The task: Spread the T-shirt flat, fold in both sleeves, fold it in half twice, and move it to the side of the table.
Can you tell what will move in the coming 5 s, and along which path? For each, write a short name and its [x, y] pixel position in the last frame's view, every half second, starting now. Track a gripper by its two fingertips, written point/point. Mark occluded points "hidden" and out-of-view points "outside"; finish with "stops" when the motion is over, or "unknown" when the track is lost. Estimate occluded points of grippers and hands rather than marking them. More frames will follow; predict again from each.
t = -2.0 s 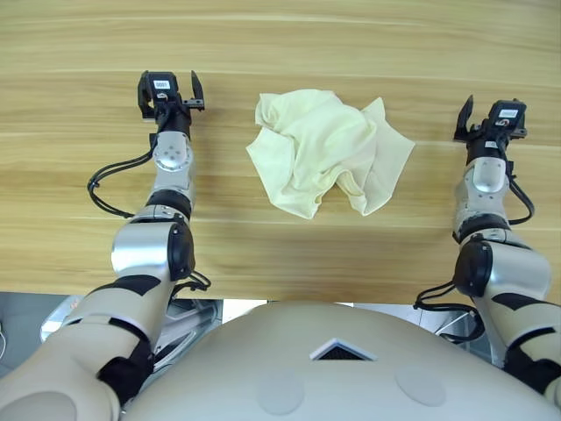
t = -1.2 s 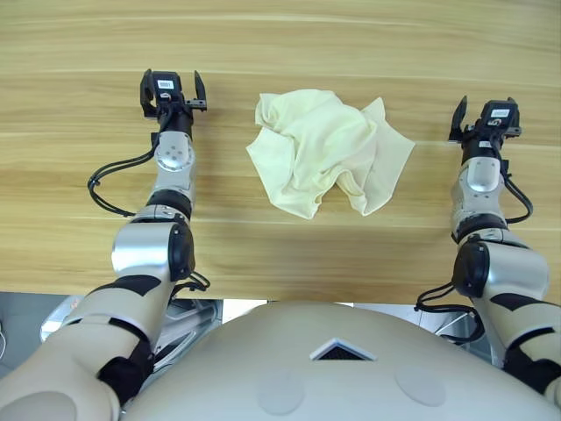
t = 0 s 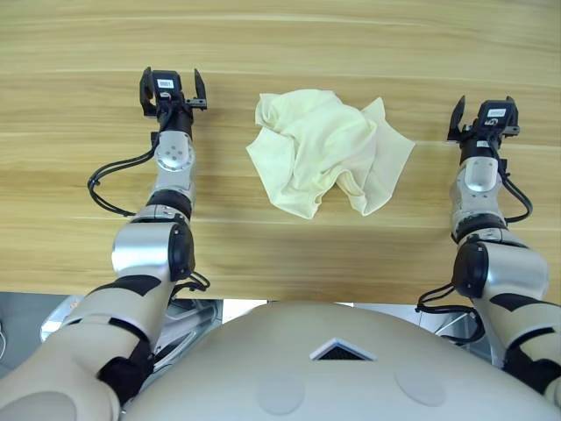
pale yellow T-shirt: [327, 150] [327, 150] [327, 150] [327, 150] [327, 150] [326, 151] [320, 148] [312, 144] [305, 139] [304, 142] [304, 145]
left gripper: [149, 67]/[195, 68] [103, 36]/[169, 56] [203, 146]/[221, 177] [267, 178]/[258, 210] [284, 165]/[274, 196] [282, 178]/[277, 195] [257, 166]/[254, 177] [226, 146]/[226, 154] [195, 126]/[198, 131] [195, 149]/[196, 154] [202, 184]/[202, 189]
right gripper: [464, 96]/[509, 96] [470, 98]/[525, 81] [412, 184]/[433, 156] [385, 217]/[390, 186] [380, 206]/[383, 172] [376, 200]/[376, 180] [386, 182]/[386, 169] [399, 161]/[400, 151] [412, 139]/[414, 133] [411, 159]/[411, 152] [405, 188]/[403, 180]

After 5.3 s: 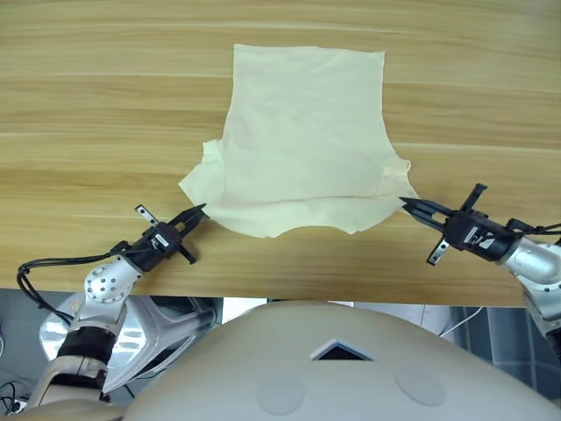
pale yellow T-shirt: [304, 147] [305, 156] [305, 156] [305, 156] [305, 156] [308, 159] [312, 164] stops
left gripper: [206, 204]/[205, 210] [196, 203]/[206, 211] [85, 141]/[117, 151] [99, 127]/[142, 136] [108, 131]/[152, 137] [119, 140]/[160, 153] [133, 149]/[169, 177] [162, 155]/[186, 195] [190, 161]/[198, 193] [200, 169]/[199, 192] [197, 174]/[195, 184]
right gripper: [402, 206]/[399, 197] [384, 244]/[387, 231] [435, 196]/[457, 172] [423, 165]/[442, 148] [408, 192]/[425, 174] [424, 188]/[444, 169] [460, 154]/[488, 136] [508, 98]/[542, 82] [527, 72]/[559, 61] [525, 77]/[559, 66] [523, 82]/[558, 70]

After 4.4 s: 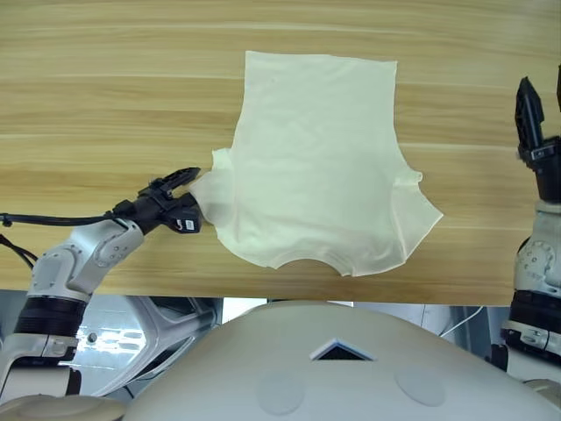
left gripper: [201, 168]/[200, 193] [197, 173]/[196, 186] [210, 179]/[206, 186] [246, 187]/[238, 198] [267, 193]/[265, 206] [262, 190]/[270, 212] [253, 146]/[272, 176] [249, 136]/[271, 165] [247, 135]/[270, 164] [244, 135]/[267, 164] [241, 135]/[265, 163]
right gripper: [526, 76]/[559, 65] [524, 81]/[558, 69] [518, 85]/[553, 73] [507, 88]/[541, 77] [498, 84]/[532, 72] [474, 103]/[509, 86] [453, 215]/[466, 198] [439, 234]/[441, 218] [427, 223]/[421, 208] [419, 216]/[414, 201] [402, 210]/[394, 193]

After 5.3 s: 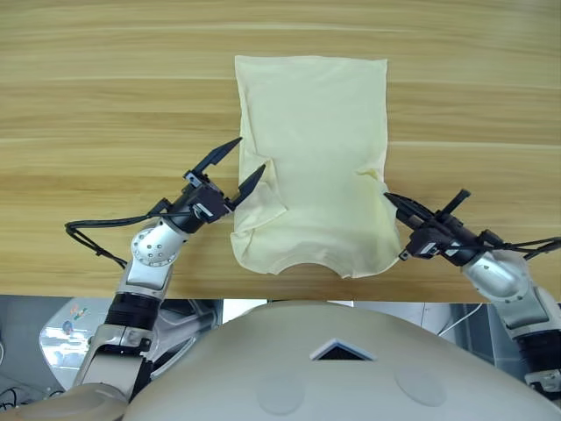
pale yellow T-shirt: [313, 166] [312, 165] [312, 165] [312, 165] [312, 165] [313, 163] [316, 156] [316, 168] [310, 139] [309, 117] [309, 111]
left gripper: [243, 137]/[266, 164] [246, 141]/[268, 168] [208, 146]/[227, 171] [223, 199]/[226, 221] [254, 234]/[245, 258] [254, 223]/[246, 244] [255, 222]/[247, 236] [266, 239]/[256, 249] [233, 161]/[233, 172] [228, 93]/[233, 97] [214, 62]/[242, 63]
right gripper: [393, 211]/[383, 193] [368, 206]/[374, 186] [410, 190]/[434, 162] [401, 238]/[408, 210] [381, 264]/[375, 234] [379, 259]/[372, 234] [387, 246]/[377, 229] [382, 261]/[368, 249] [390, 173]/[385, 157] [378, 92]/[376, 75] [368, 52]/[397, 43]

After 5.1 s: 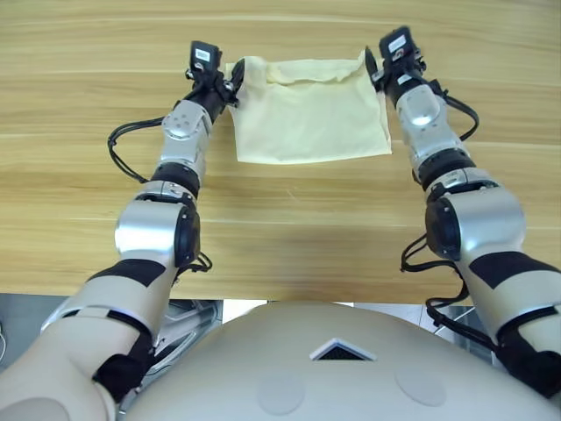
pale yellow T-shirt: [309, 111] [331, 146] [353, 181] [375, 192] [398, 165] [394, 152] [353, 149] [329, 150] stops
left gripper: [210, 58]/[244, 59] [194, 39]/[235, 42] [178, 21]/[225, 25] [174, 18]/[225, 28] [188, 38]/[238, 60] [205, 41]/[254, 67] [210, 40]/[260, 66] [214, 87]/[249, 118] [237, 147]/[248, 183] [292, 176]/[282, 212] [303, 192]/[291, 218]
right gripper: [366, 46]/[402, 39] [364, 114]/[385, 100] [362, 181]/[368, 161] [367, 189]/[370, 163] [385, 108]/[400, 76] [353, 96]/[364, 64] [295, 116]/[296, 86] [367, 144]/[375, 117] [459, 171]/[471, 146] [407, 178]/[396, 155] [396, 188]/[383, 169]

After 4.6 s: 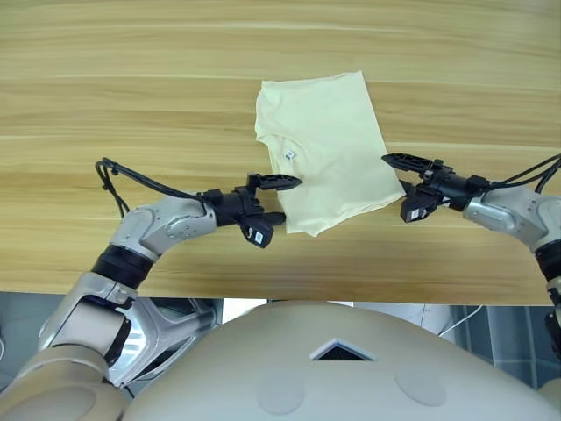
pale yellow T-shirt: [326, 150] [326, 151] [326, 152] [316, 163] [307, 190] [305, 153] [302, 142] [298, 139] [314, 125] [378, 125] [443, 126]
left gripper: [303, 182]/[289, 218] [303, 195]/[292, 218] [302, 208]/[295, 218] [290, 214]/[283, 222] [255, 242]/[249, 251] [243, 126]/[245, 134] [238, 111]/[249, 125] [147, 100]/[185, 96] [134, 107]/[177, 81] [125, 111]/[168, 86] [116, 116]/[159, 92]
right gripper: [397, 180]/[381, 157] [396, 189]/[383, 172] [394, 199]/[385, 187] [379, 216]/[367, 203] [380, 235]/[369, 220] [365, 150]/[360, 131] [342, 101]/[361, 79] [296, 105]/[332, 62] [316, 95]/[345, 60] [328, 72]/[365, 47] [341, 50]/[384, 35]

